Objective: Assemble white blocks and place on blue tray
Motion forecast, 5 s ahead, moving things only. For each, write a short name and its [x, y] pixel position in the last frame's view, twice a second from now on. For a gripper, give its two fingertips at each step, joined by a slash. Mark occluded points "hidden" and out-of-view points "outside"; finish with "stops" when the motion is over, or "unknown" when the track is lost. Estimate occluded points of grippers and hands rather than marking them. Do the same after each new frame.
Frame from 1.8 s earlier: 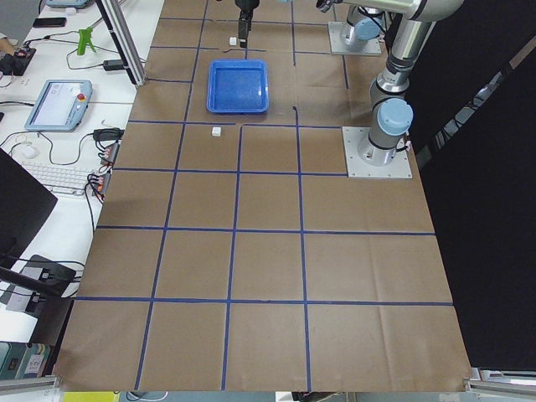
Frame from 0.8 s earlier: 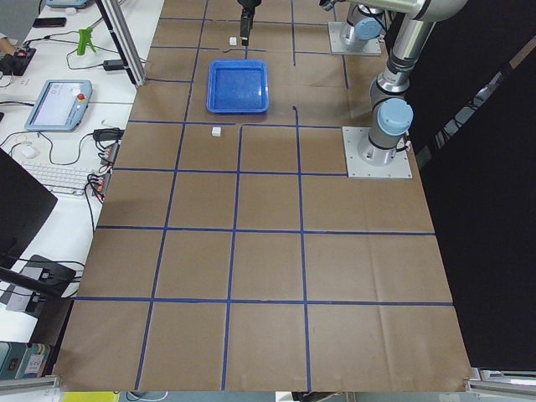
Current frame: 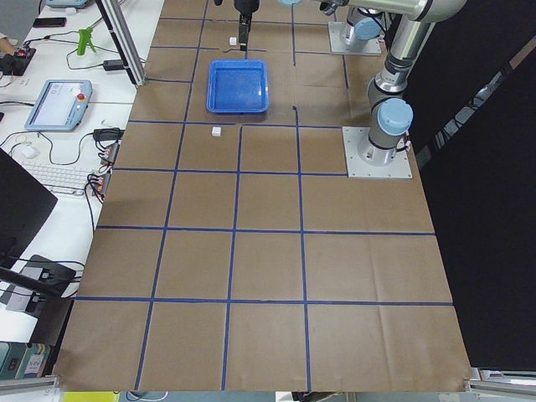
white block: [216, 131] [216, 131] [216, 131] [216, 131] [216, 131] [216, 131] [216, 131] [216, 131] [214, 131] [219, 118] [227, 97]
robot's left gripper: [243, 51]/[246, 33] [243, 51]/[247, 34] [241, 57]/[244, 40] [225, 84]/[227, 67] [212, 112]/[215, 95] [210, 129]/[215, 113] [212, 139]/[217, 123] [215, 141]/[219, 128] [213, 137]/[215, 131] [213, 122]/[216, 116] [222, 96]/[228, 93]
robot's right gripper: outside outside outside outside [241, 11]/[223, 11] [240, 26]/[223, 26] [244, 38]/[228, 38] [245, 41]/[228, 40] [244, 41]/[229, 41] [240, 42]/[230, 42] [235, 41]/[229, 40]

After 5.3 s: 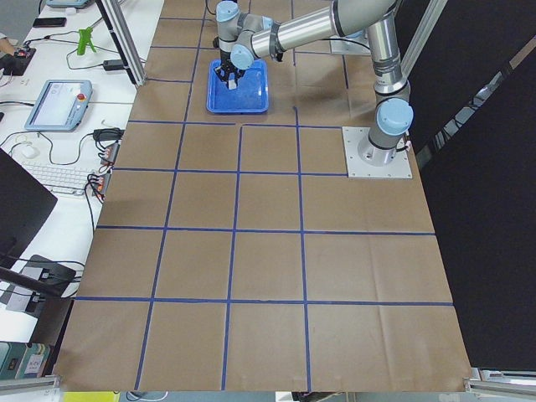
white block: [232, 84] [240, 86] [242, 87] stops
white block: hidden hidden hidden hidden hidden hidden [234, 61] [237, 71] [239, 77] [240, 80] [241, 83]
robot's left gripper: [228, 88]/[236, 86] [239, 89]/[246, 89] [240, 90]/[247, 91] [239, 92]/[247, 92] [231, 85]/[250, 86] [237, 68]/[258, 68] [240, 66]/[261, 62] [242, 64]/[257, 54] [246, 61]/[256, 46] [245, 58]/[251, 43] [246, 57]/[250, 41]
robot's right gripper: [232, 36]/[226, 35] [233, 29]/[227, 28] [240, 28]/[232, 27] [243, 32]/[236, 31] [245, 36]/[237, 36] [243, 43]/[236, 43] [240, 61]/[233, 60] [242, 73]/[235, 73] [244, 80]/[237, 79] [246, 83]/[239, 83] [246, 84]/[239, 84]

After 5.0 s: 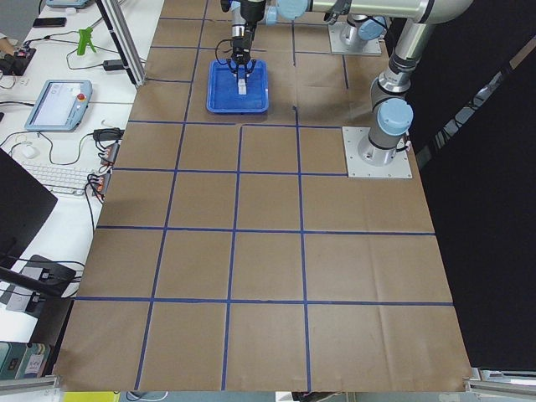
robot's right gripper: [246, 84]/[239, 84] [247, 85]/[240, 85] [248, 86]/[241, 86] [247, 86]/[240, 86] [247, 86]/[240, 86] [247, 86]/[240, 86] [247, 86]/[239, 86] [248, 84]/[234, 83] [241, 75]/[223, 73] [242, 60]/[223, 57] [244, 32]/[227, 28]

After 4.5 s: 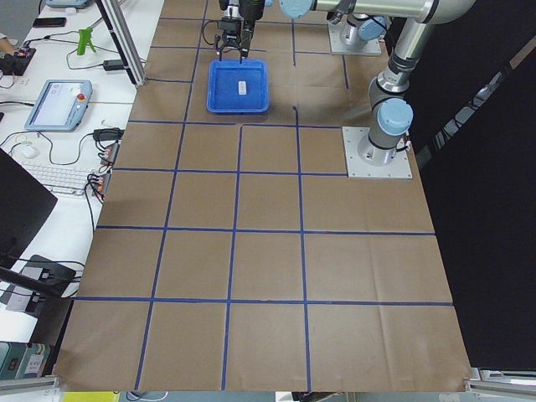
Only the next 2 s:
robot's right gripper: [242, 60]/[223, 57] [244, 32]/[227, 28] [245, 4]/outside outside outside

